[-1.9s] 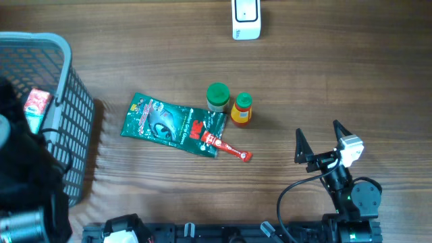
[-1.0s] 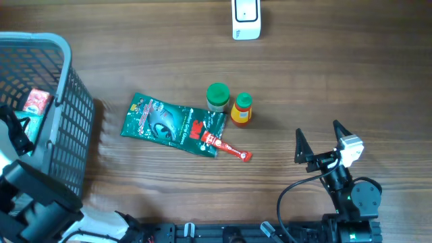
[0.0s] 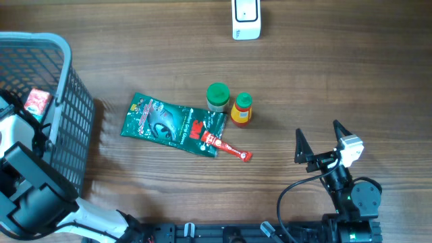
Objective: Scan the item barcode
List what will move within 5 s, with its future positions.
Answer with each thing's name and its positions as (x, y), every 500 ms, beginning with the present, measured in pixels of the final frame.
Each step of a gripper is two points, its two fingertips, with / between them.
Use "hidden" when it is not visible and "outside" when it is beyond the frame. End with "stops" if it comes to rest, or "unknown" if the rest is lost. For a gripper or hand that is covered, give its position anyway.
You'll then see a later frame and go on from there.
light teal wipes packet: (28, 131) (32, 134) (37, 141) (45, 152) (51, 161) (51, 161) (51, 161) (11, 116) (80, 85) (174, 124) (247, 162)
robot's left gripper: (41, 156)/(28, 140) (32, 148)/(23, 139) (28, 141)/(28, 141) outside (32, 151)/(9, 120) (40, 185)/(26, 156) (46, 177)/(44, 167) outside (78, 75)/(79, 64) (205, 107)/(214, 102) (248, 154)/(257, 151)

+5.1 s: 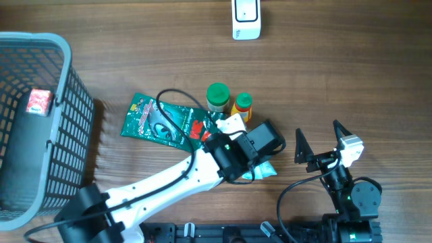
light teal wipes packet: (255, 165) (271, 159) (270, 155) stops
small pink-red tissue pack: (39, 101) (39, 101) (39, 101) (39, 101) (39, 101) (39, 101) (39, 101) (39, 101) (39, 101) (36, 100) (20, 95)
robot's left gripper: (252, 154)/(260, 150) (265, 156)/(276, 140) (266, 152)/(282, 135) (255, 153)/(275, 137) (203, 118)/(239, 107) (81, 78)/(104, 44) outside (12, 136)/(6, 110) (38, 126)/(35, 105) (41, 116)/(41, 106) (46, 120)/(46, 120)

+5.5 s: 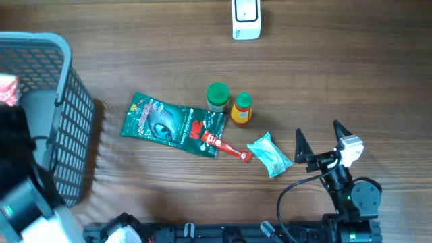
small pink-red tissue pack: (5, 90) (119, 102) (219, 148) (244, 169) (246, 162) stops
robot's left gripper: (0, 108)/(0, 107) (123, 104)/(123, 104) (215, 152)/(215, 152) (239, 169)/(239, 169) (230, 150)/(243, 143) (217, 127)/(238, 114) (183, 84)/(209, 68) (125, 50)/(173, 40) (53, 73)/(104, 57) outside/(1, 94) outside
robot's right gripper: (298, 129)/(333, 122) (298, 129)/(333, 122) (298, 129)/(333, 122) (298, 129)/(333, 122) (298, 129)/(333, 122) (299, 129)/(333, 122) (298, 129)/(333, 122) (298, 129)/(333, 122) (298, 129)/(333, 122) (292, 132)/(305, 131) (284, 142)/(284, 142)

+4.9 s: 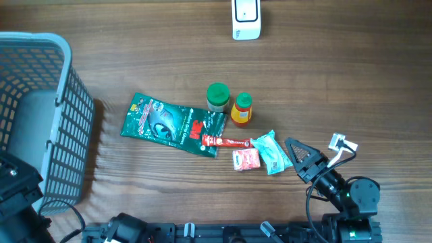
robot's right gripper: (286, 140)/(286, 140) (278, 151)/(278, 151) (275, 149)/(275, 149) (272, 150)/(272, 150) (272, 161)/(272, 162) (285, 151)/(285, 151) (285, 147)/(286, 147) (279, 156)/(280, 156) (267, 152)/(294, 168) (266, 142)/(300, 148) (253, 139)/(287, 139)

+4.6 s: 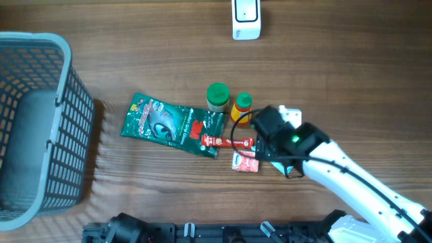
light teal wipes packet: (275, 153) hidden hidden hidden hidden hidden (258, 151) (264, 154) (270, 156) (284, 148) (290, 93)
robot's left gripper: outside outside outside outside outside outside outside outside (67, 168)/(96, 160) (89, 191)/(120, 176) (89, 191)/(120, 176)
robot's right gripper: (266, 146)/(301, 149) (254, 142)/(287, 142) (270, 152)/(281, 152) (284, 138)/(285, 139) (262, 165)/(262, 166) (264, 145)/(264, 146) (271, 143)/(271, 144) (276, 146)/(276, 147) (284, 149)/(284, 150) (295, 150)/(295, 151) (302, 72)/(302, 72)

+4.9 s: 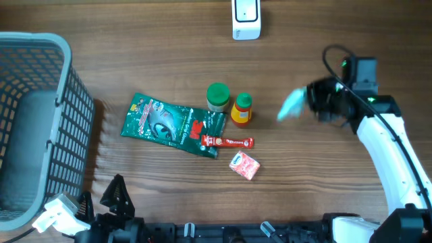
light teal wipes packet: (292, 104) (281, 50) (265, 28) (248, 3) (255, 3) (333, 15) (380, 23) hidden hidden hidden hidden
robot's right gripper: (304, 90)/(304, 91) (285, 48)/(286, 48) (272, 27)/(272, 27) outside (264, 0)/(265, 0) outside outside outside (394, 33)/(401, 67) (279, 83)/(295, 109) (235, 103)/(251, 127)

